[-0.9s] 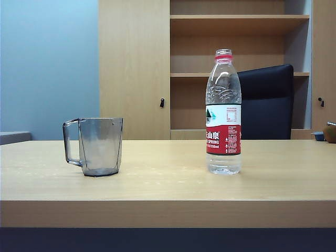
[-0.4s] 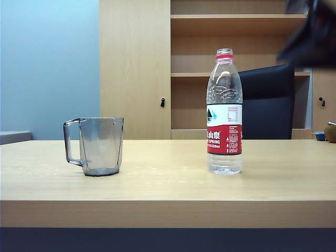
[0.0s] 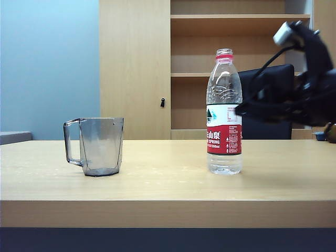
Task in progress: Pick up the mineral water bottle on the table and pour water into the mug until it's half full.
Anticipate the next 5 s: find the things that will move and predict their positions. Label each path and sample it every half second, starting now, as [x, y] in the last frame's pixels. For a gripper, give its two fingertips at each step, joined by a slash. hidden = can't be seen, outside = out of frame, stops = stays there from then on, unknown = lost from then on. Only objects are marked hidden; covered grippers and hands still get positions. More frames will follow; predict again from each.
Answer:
clear water bottle with red label: [224, 113] [224, 113] [223, 113] [195, 99] [175, 107] [174, 102] [168, 92] [170, 101] [184, 110] [196, 114] [201, 113]
robot's right gripper: [237, 111]/[269, 114] [212, 127]/[244, 129] [210, 122]/[226, 124] [192, 106]/[204, 97] [180, 122]/[182, 106] [184, 114]/[181, 97] [180, 104]/[175, 86] [179, 110]/[179, 92] [174, 128]/[192, 120] [183, 122]/[204, 122] [187, 114]/[224, 116]

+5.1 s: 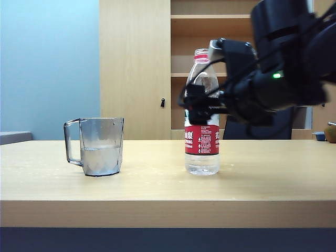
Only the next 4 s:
robot's right gripper: [191, 117]/[230, 118] [244, 91]/[257, 93] outside [232, 24]/[233, 25] [295, 52]/[296, 52] outside outside stops

